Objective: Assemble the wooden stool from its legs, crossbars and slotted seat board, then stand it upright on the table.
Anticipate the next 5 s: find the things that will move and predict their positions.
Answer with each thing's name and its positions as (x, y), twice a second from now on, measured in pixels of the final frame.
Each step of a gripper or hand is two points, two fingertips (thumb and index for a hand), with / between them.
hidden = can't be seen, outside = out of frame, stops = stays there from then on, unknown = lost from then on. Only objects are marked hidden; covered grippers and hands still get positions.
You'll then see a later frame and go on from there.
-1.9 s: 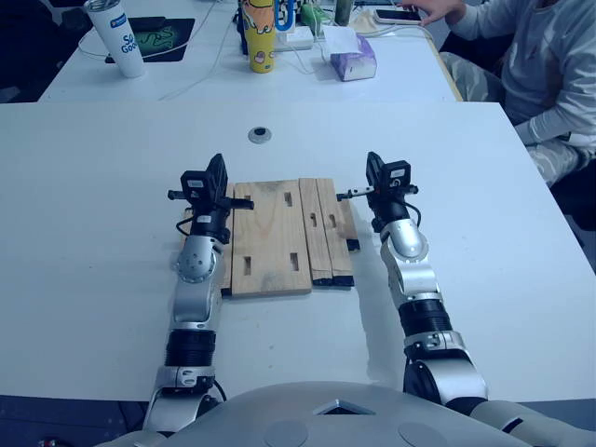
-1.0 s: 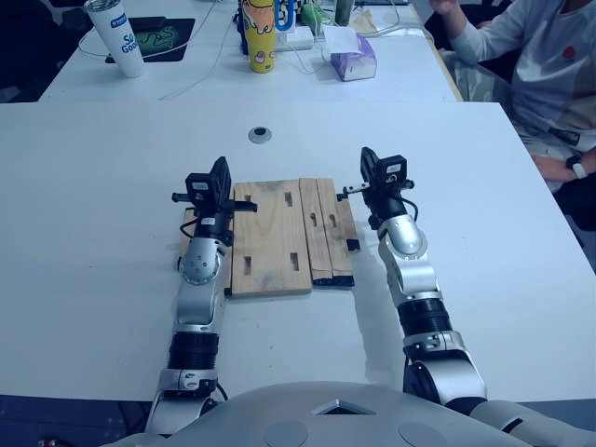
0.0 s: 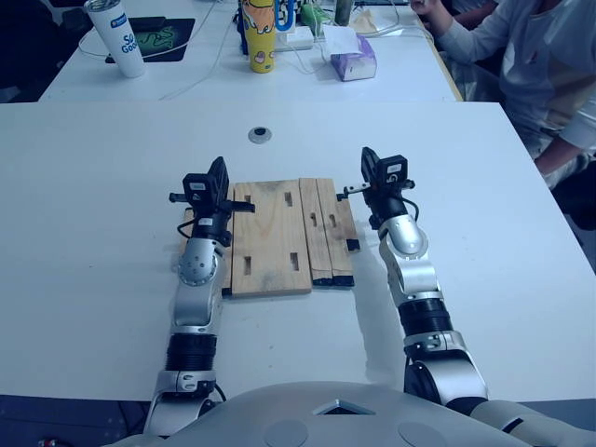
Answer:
left gripper: (219, 157)/(223, 156) (218, 157)/(222, 156) (186, 195)/(190, 194) (158, 235)/(164, 234) (174, 240)/(186, 242) (178, 242)/(191, 244) (168, 234)/(180, 235) (171, 236)/(191, 238) (165, 238)/(188, 239) (169, 246)/(192, 248) (171, 247)/(187, 249)
right gripper: (363, 148)/(367, 147) (363, 148)/(367, 147) (367, 150)/(371, 149) (371, 153)/(375, 152) stops
human hand on the right: outside (481, 85)/(474, 94) (442, 45)/(437, 52) (404, 5)/(399, 9) stops

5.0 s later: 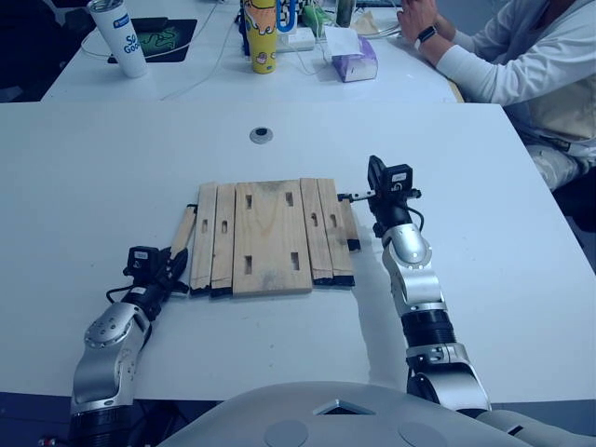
short wooden crossbar: (183, 235) (220, 204) (257, 173) (286, 183) (294, 188) (309, 191) (324, 194) (339, 197) stops
left gripper: (171, 247)/(187, 249) (205, 217)/(221, 223) (238, 188)/(255, 197) (266, 197)/(282, 208) (275, 203)/(290, 213) (250, 195)/(264, 202) (226, 188)/(238, 192) (202, 180)/(212, 181) (202, 178)/(210, 179) (201, 176)/(208, 177) (201, 175)/(206, 175)
right gripper: (371, 156)/(374, 156) (333, 158)/(336, 156) (296, 159)/(297, 156) (296, 161)/(294, 154) (301, 161)/(299, 155) (317, 165)/(319, 160) (332, 169)/(339, 166) (348, 173)/(359, 172) (352, 174)/(362, 174) (355, 175)/(365, 175) (356, 177)/(366, 177)
human hand on the left: (410, 11)/(403, 7) (403, 11)/(394, 6) (396, 11)/(385, 6) outside outside outside outside outside outside outside (583, 119)/(590, 131)
human hand on the right: (403, 6)/(398, 11) (400, 7)/(394, 14) (397, 9)/(390, 17) (508, 71)/(500, 85) (584, 91)/(582, 102) (582, 110)/(576, 120) (580, 129)/(569, 137) (577, 148)/(562, 155) stops

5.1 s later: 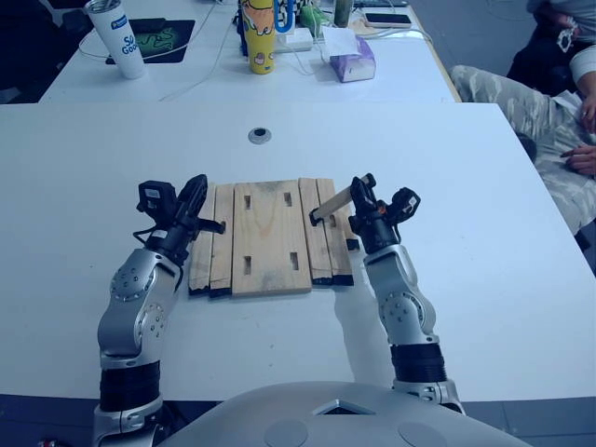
long slotted wooden leg: (315, 230) (315, 230) (320, 230) (330, 229) (334, 228) stops
long slotted wooden leg: (334, 231) (334, 231) (340, 230) (349, 227) (355, 225) stops
short wooden crossbar: (348, 222) hidden hidden hidden hidden (364, 215) stops
left gripper: (201, 175)/(206, 175) (199, 172)/(204, 173) (199, 171)/(204, 172) (199, 172)/(204, 173) (199, 171)/(203, 172) (195, 171)/(200, 172) (193, 170)/(198, 171) (193, 169)/(197, 170) (193, 168)/(197, 169) (193, 167)/(197, 168) (188, 175)/(192, 176)
right gripper: (355, 178)/(365, 178) (339, 170)/(351, 169) (329, 173)/(340, 168) (332, 183)/(343, 178) (329, 193)/(347, 188) (327, 112)/(350, 104) (345, 47)/(355, 44) (358, 41)/(364, 40) (369, 48)/(374, 46) (379, 54)/(384, 52) (342, 234)/(351, 227)

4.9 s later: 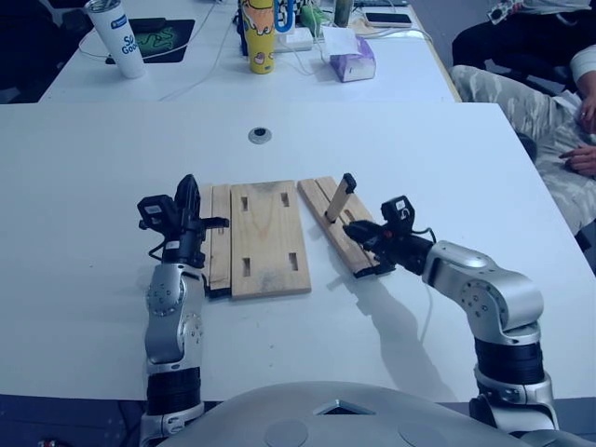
short wooden crossbar: (341, 197) (341, 197) (333, 195) (330, 188) (323, 176) (313, 157) (302, 138) (295, 143) (289, 150) (287, 159) (272, 156)
long slotted wooden leg: (334, 227) (334, 227) (328, 223) (324, 217) (314, 203) (296, 178) (277, 154) (265, 157) (254, 162) (253, 171) (245, 172)
left gripper: (188, 174)/(193, 175) (186, 177)/(191, 178) (188, 176)/(193, 177) (190, 170)/(194, 171) (196, 166)/(200, 167) (210, 164)/(213, 165) (223, 162)/(226, 164) (235, 150)/(236, 159) (242, 139)/(242, 155) (232, 135)/(233, 151) (219, 140)/(220, 154)
right gripper: (343, 228)/(350, 223) (341, 257)/(357, 246) (334, 255)/(352, 240) (327, 241)/(346, 228) (317, 225)/(337, 212) (304, 205)/(324, 189) (291, 184)/(311, 167) (282, 190)/(301, 169) (276, 196)/(292, 172) (277, 204)/(292, 179) (279, 214)/(291, 188)

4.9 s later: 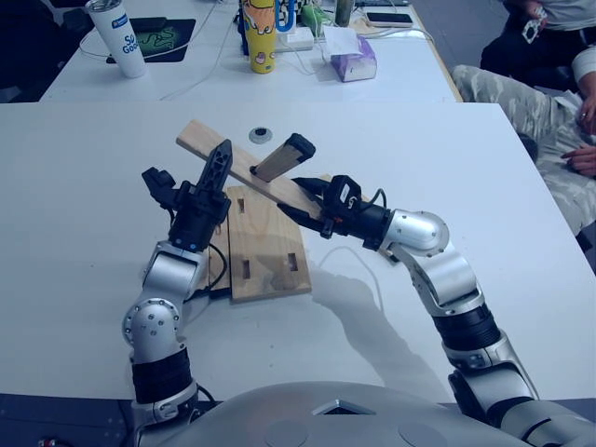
slotted wooden seat board: (266, 240) (266, 240) (266, 240) (264, 237) (271, 217) (280, 189) (276, 187) (276, 187) (271, 185) stops
short wooden crossbar: (283, 159) (229, 144) (186, 134) (190, 145) (192, 149) (202, 151) (228, 157) (252, 160) (258, 167) (262, 170) (268, 168)
long slotted wooden leg: (253, 173) (209, 170) (175, 169) (178, 178) (180, 182) (183, 179) (193, 173) (206, 163) (208, 163) (212, 164) (218, 165)
left gripper: (229, 140)/(230, 154) (177, 143)/(180, 157) (136, 147)/(141, 161) (141, 157)/(146, 170) (144, 161)/(148, 174) (150, 156)/(156, 168) (166, 148)/(177, 155) (180, 140)/(197, 135) (175, 134)/(200, 124) (144, 84)/(181, 74) (120, 52)/(164, 46)
right gripper: (277, 204)/(292, 179) (286, 254)/(290, 223) (293, 293)/(289, 258) (289, 293)/(287, 257) (288, 270)/(293, 239) (286, 235)/(301, 213) (279, 234)/(295, 211) (278, 234)/(294, 211) (275, 232)/(290, 209) (280, 219)/(299, 197) (299, 200)/(321, 182)
human hand on the right: (577, 148)/(561, 156) (579, 149)/(563, 156) (583, 150)/(568, 157) (590, 152)/(582, 158) (594, 154)/(590, 158) outside (581, 149)/(577, 156) (572, 148)/(559, 154) (577, 148)/(561, 154) (584, 148)/(575, 155) (588, 148)/(588, 156)

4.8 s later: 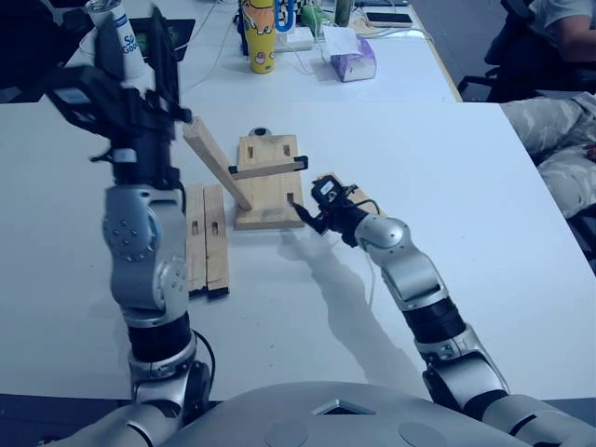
long slotted wooden leg: (197, 240) (197, 240) (197, 240) (193, 237) (189, 232) stops
left gripper: (107, 14)/(155, 7) (139, 109)/(176, 106) (170, 204)/(197, 206) (180, 240)/(202, 245) (180, 225)/(202, 230) (177, 213)/(202, 217) (169, 228)/(194, 233) (171, 237)/(196, 240) (173, 236)/(195, 239) (173, 236)/(195, 241) (169, 240)/(199, 247)
right gripper: (292, 202)/(315, 182) (309, 197)/(331, 182) (327, 193)/(348, 182) (334, 196)/(355, 183) (332, 199)/(354, 183) (329, 197)/(354, 179) (327, 197)/(352, 179) stops

